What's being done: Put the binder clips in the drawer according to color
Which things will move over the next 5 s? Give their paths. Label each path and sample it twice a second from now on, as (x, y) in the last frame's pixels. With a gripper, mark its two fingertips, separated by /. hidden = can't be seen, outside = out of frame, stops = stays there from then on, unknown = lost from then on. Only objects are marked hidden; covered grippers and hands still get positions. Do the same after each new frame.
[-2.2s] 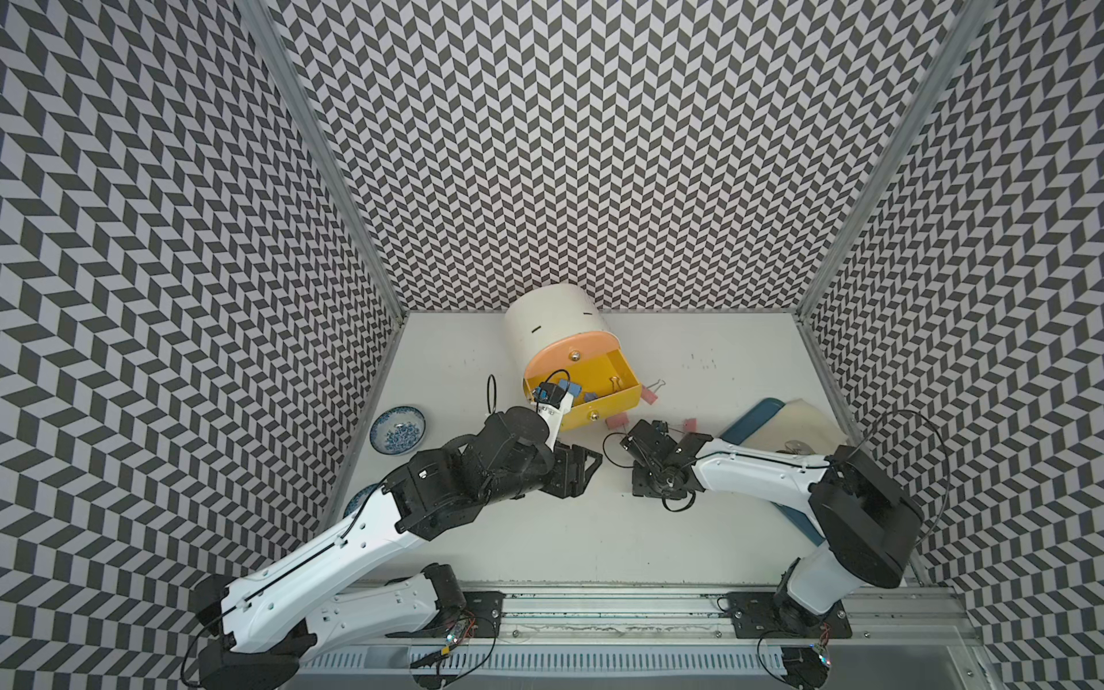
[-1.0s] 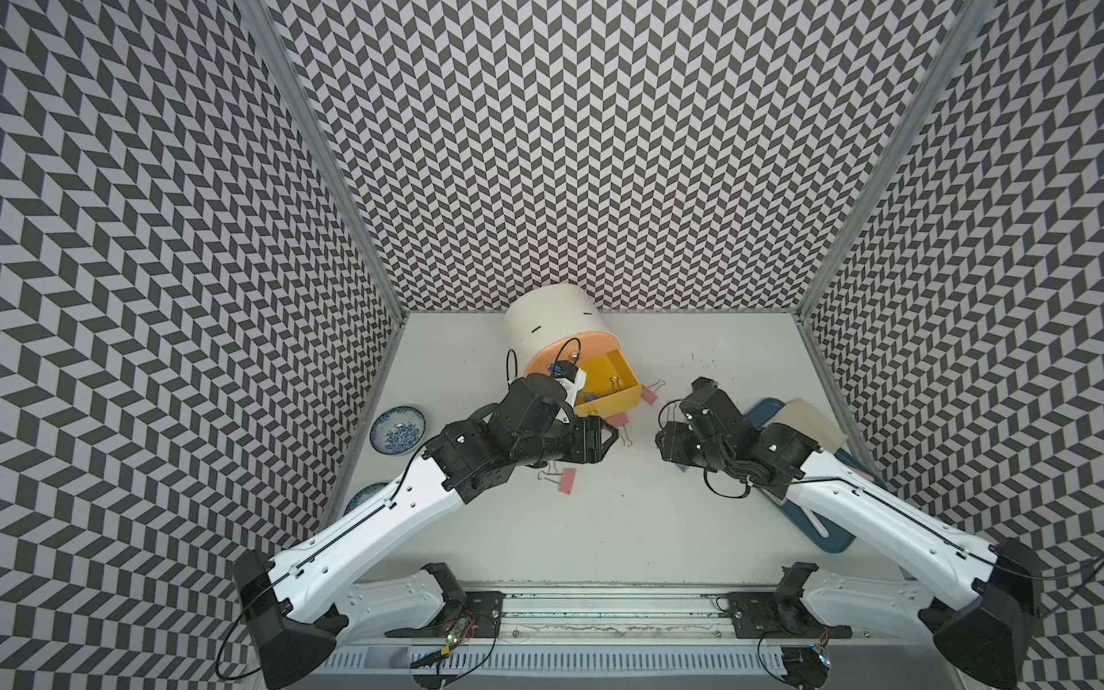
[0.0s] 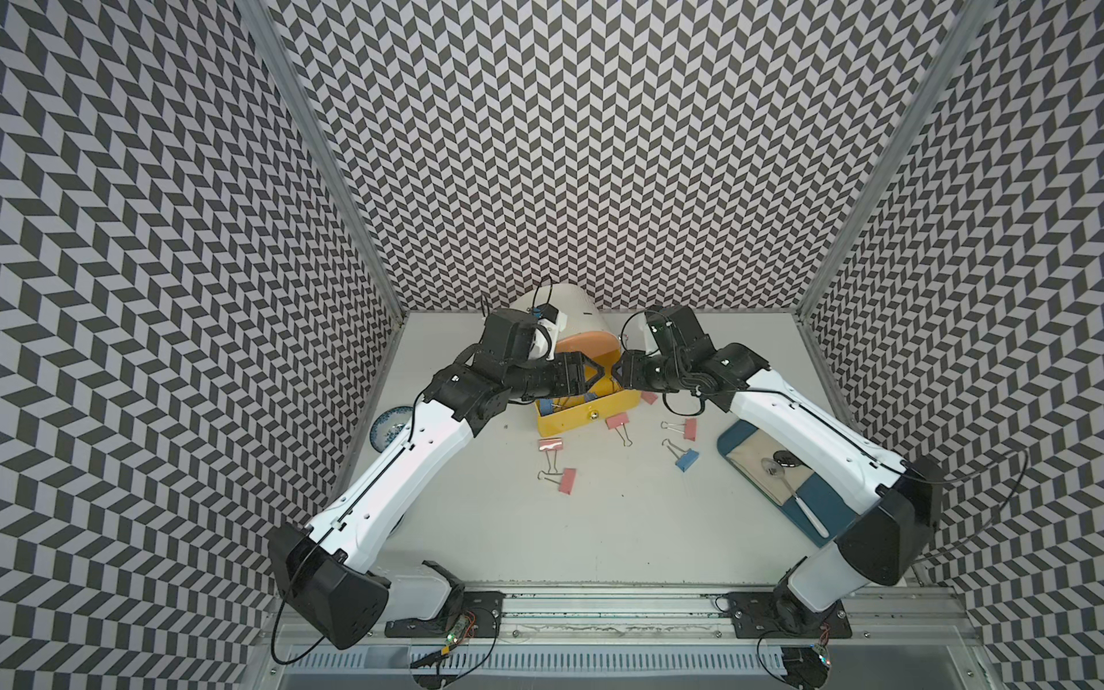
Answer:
blue binder clip: (683, 457) (683, 457) (683, 457) (683, 457) (683, 457) (683, 457) (683, 457) (681, 461) (673, 476) (660, 497) (650, 507)
robot's left gripper: (579, 375)/(603, 371) (565, 369)/(588, 365) (563, 373)/(586, 369) (562, 386)/(585, 383) (585, 433)/(609, 432) (589, 467)/(613, 467) stops
robot's right gripper: (614, 370)/(636, 373) (601, 369)/(624, 371) (596, 364)/(623, 367) (614, 370)/(642, 372) (662, 403)/(693, 408) (681, 434)/(702, 438) (680, 440)/(696, 442) (681, 446)/(695, 449) (677, 463)/(691, 465) (664, 491)/(678, 492) (652, 506)/(674, 507)

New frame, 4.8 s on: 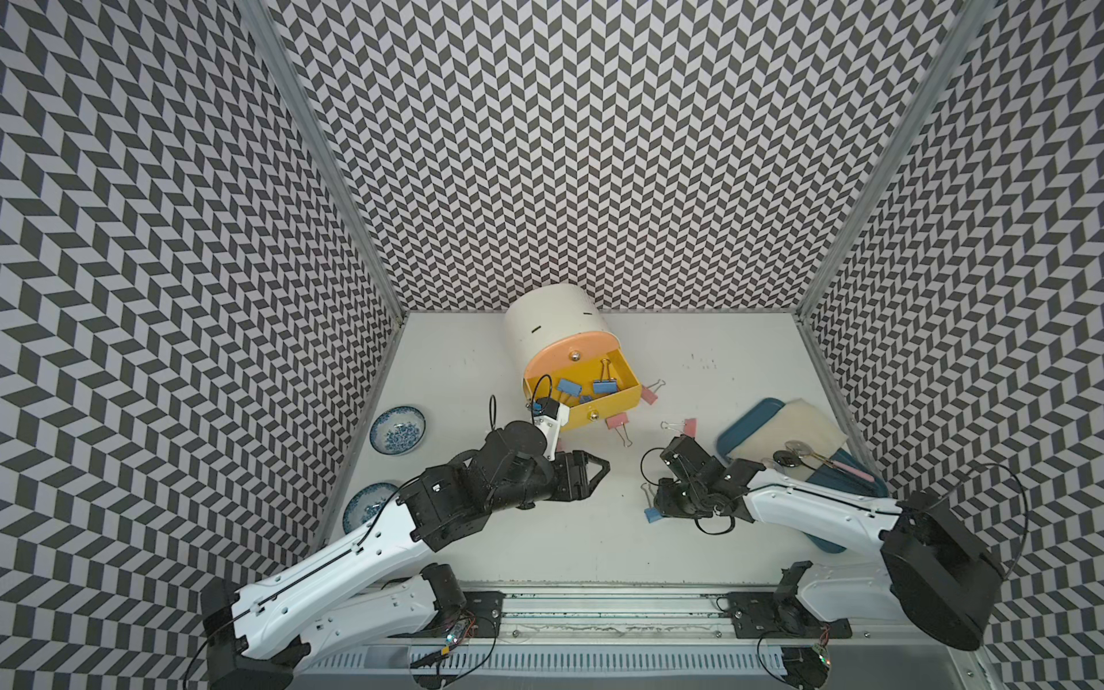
blue binder clip: (650, 507) hidden hidden hidden hidden hidden hidden (573, 388) hidden hidden hidden
robot's left gripper: (583, 466)/(608, 466) (583, 466)/(607, 466) (582, 466)/(607, 466) (582, 466)/(606, 466) (581, 464)/(606, 464) (588, 435)/(613, 434) (586, 394)/(609, 390) (550, 370)/(572, 364) (521, 384)/(540, 375) (517, 392)/(537, 383) (517, 394)/(537, 385)
robot's right gripper: (655, 503)/(670, 504) (646, 510)/(677, 509) (642, 517)/(675, 511) (644, 518)/(670, 512) (644, 504)/(666, 500) (660, 458)/(683, 460) (640, 407)/(662, 408) (594, 394)/(614, 394) (553, 391)/(573, 389) (550, 386)/(571, 384) (542, 381)/(572, 376)

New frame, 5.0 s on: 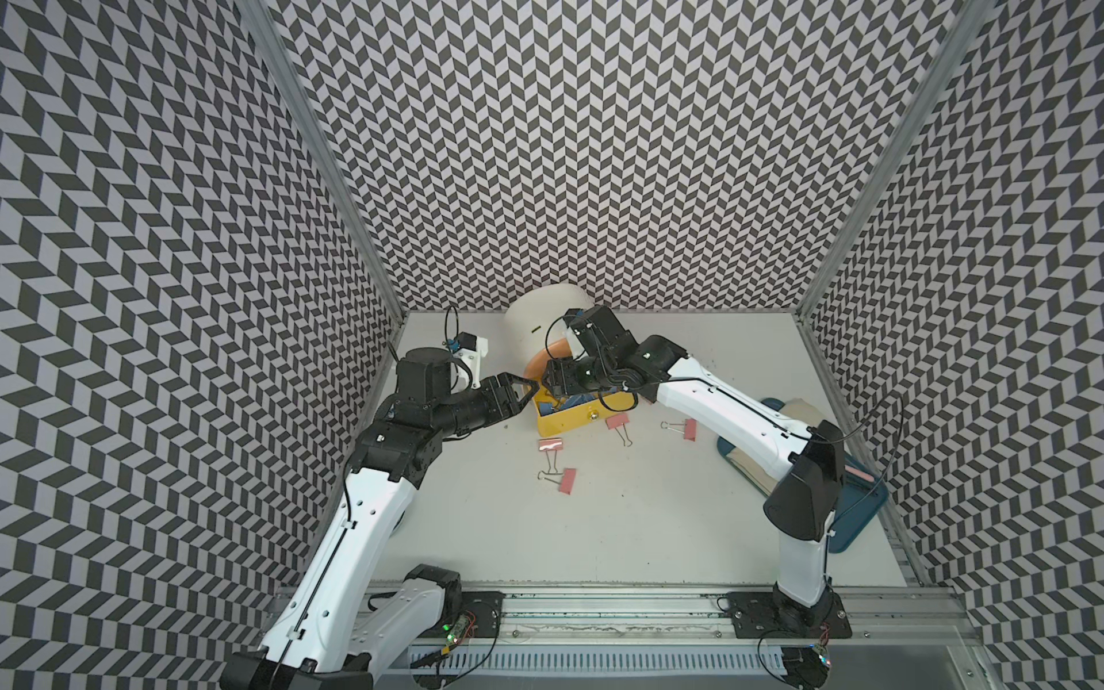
robot's left gripper: (517, 394)/(537, 385) (517, 395)/(536, 386) (529, 419)/(544, 411) (543, 458)/(553, 451) (549, 453)/(558, 446) (540, 445)/(550, 436) (537, 442)/(546, 432) (533, 439)/(542, 429) (531, 428)/(540, 418) (531, 423)/(539, 413) (531, 414)/(539, 403)
robot's right gripper: (542, 381)/(572, 376) (545, 377)/(571, 373) (585, 383)/(603, 380) (635, 417)/(647, 418) (639, 404)/(648, 408) (634, 404)/(642, 409) (631, 399)/(639, 403) (628, 397)/(636, 402) (623, 387)/(630, 392) (618, 378)/(625, 383) (615, 376)/(622, 381)

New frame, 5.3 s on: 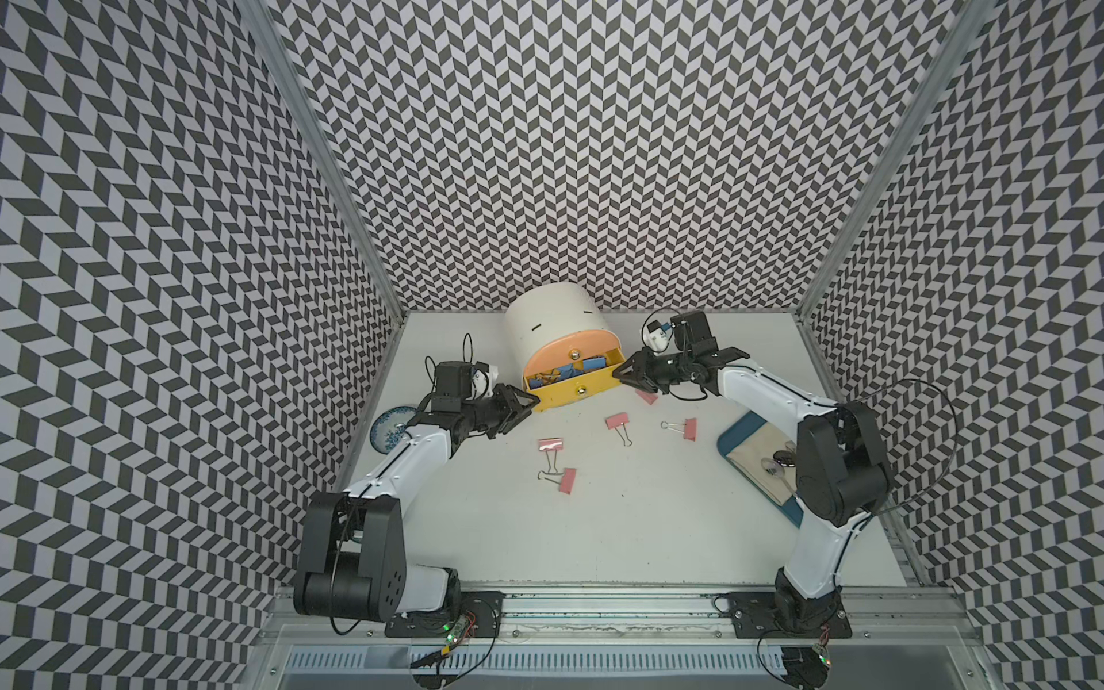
robot's left gripper: (530, 409)/(538, 399) (531, 405)/(538, 395) (528, 402)/(536, 391) (522, 399)/(530, 388) (522, 398)/(529, 387) (520, 406)/(528, 395) (521, 434)/(532, 423) (515, 429)/(528, 420) (514, 437)/(527, 427) stops
robot's right gripper: (613, 373)/(620, 378) (609, 368)/(616, 374) (606, 365)/(612, 372) (602, 363)/(607, 370) (601, 361)/(606, 368) (605, 377)/(611, 384) (587, 421)/(599, 431) (579, 408)/(590, 419) (577, 406)/(585, 417) (573, 404)/(579, 414) (571, 400)/(576, 410)

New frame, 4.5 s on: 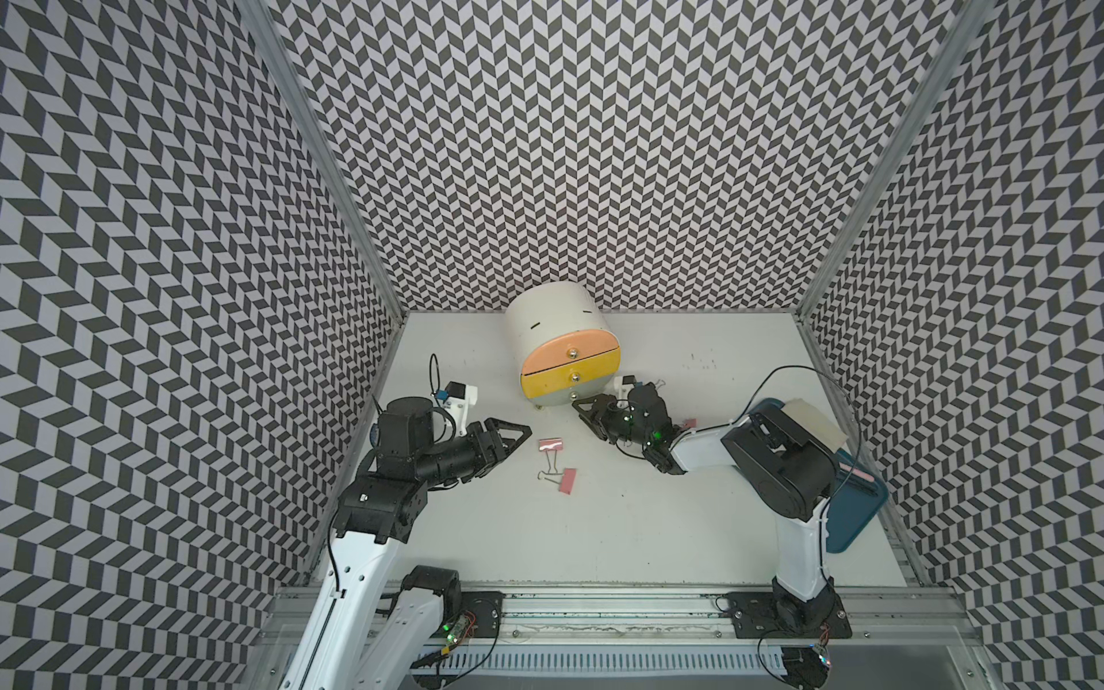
grey-green drawer: (569, 385) (569, 385) (569, 385) (569, 385) (569, 385) (569, 385) (574, 390) (579, 396) (583, 402) (585, 408) (588, 414)
robot's right gripper: (572, 404)/(578, 414) (571, 400)/(576, 410) (570, 396)/(573, 405) (571, 394)/(573, 403) (572, 392)/(574, 400) (572, 391)/(574, 397) (578, 400)/(579, 405) (584, 412)/(585, 418) (590, 425)/(592, 430) (593, 434)/(595, 439) (594, 438)/(597, 446)

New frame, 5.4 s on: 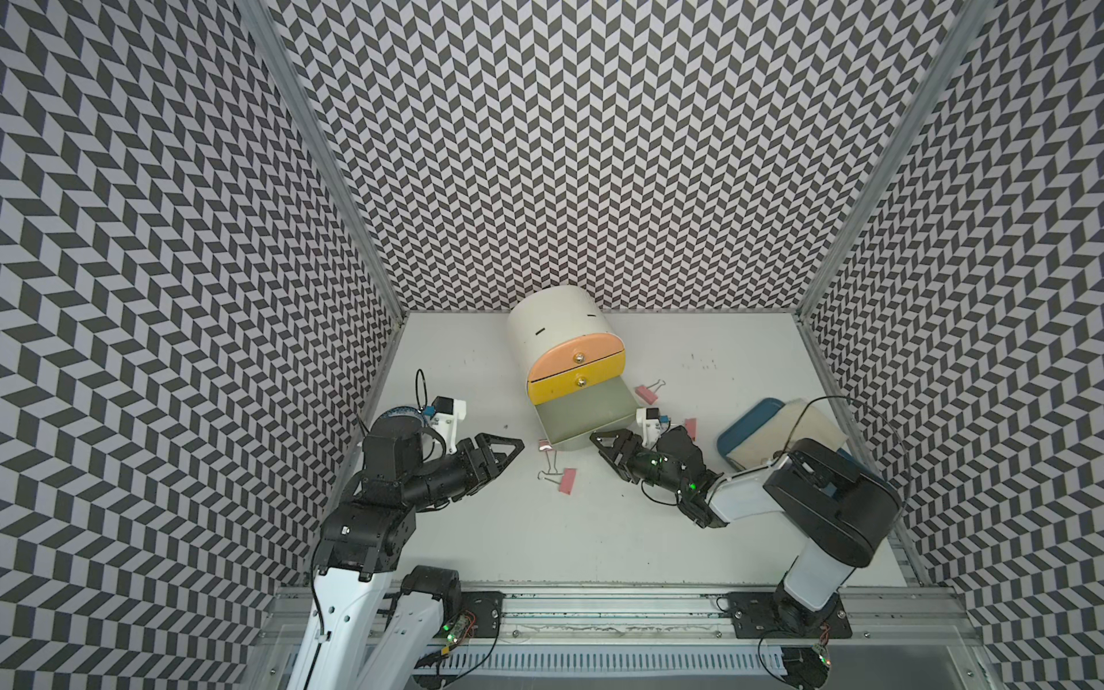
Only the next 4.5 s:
robot's right gripper: (590, 438)/(598, 451) (627, 422)/(644, 432) (671, 398)/(693, 411) (659, 394)/(673, 402) (646, 445)/(647, 446) (629, 435)/(630, 436) (624, 437)/(625, 438) (625, 446)/(625, 447) (631, 455)/(632, 456) (635, 455)/(636, 456)

